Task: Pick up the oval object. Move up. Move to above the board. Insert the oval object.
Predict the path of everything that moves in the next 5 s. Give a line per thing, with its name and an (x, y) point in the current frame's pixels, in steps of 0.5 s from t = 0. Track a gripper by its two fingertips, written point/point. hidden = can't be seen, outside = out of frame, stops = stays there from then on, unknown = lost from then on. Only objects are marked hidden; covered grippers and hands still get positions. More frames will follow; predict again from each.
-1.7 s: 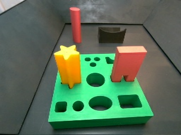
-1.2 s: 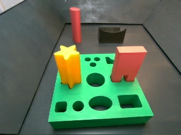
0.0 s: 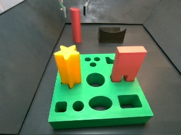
red oval peg: (76, 25) (76, 25) (77, 24) (77, 23) (77, 15) (78, 7) (79, 2) (80, 0) (81, 1) (84, 3) (87, 4)
gripper: (84, 16)/(67, 17) (80, 19)/(73, 20) (81, 18)/(74, 19) (81, 18)/(74, 19) (81, 8)/(73, 9) outside outside outside outside outside outside

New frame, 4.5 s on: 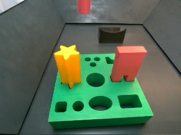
red oval peg: (84, 3) (87, 4) (91, 8) (95, 14) (96, 16) (91, 20) (86, 21) (81, 23) (76, 24) (71, 26) (65, 27)
gripper: outside outside outside outside outside outside outside outside outside (71, 7)/outside (62, 4)/outside

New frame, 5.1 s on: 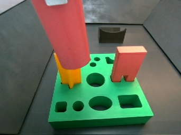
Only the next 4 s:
red oval peg: (64, 28) (66, 34) (68, 40) (80, 45) (90, 56) (100, 67) (108, 70) (107, 73) (103, 80)
gripper: (61, 3)/outside (60, 19)/(62, 7) (69, 32)/(70, 19) (87, 41)/(83, 29) (100, 55)/(93, 43) (109, 67)/(101, 54) (114, 69)/(109, 57) (111, 73)/(109, 61) (101, 81)/(101, 68)

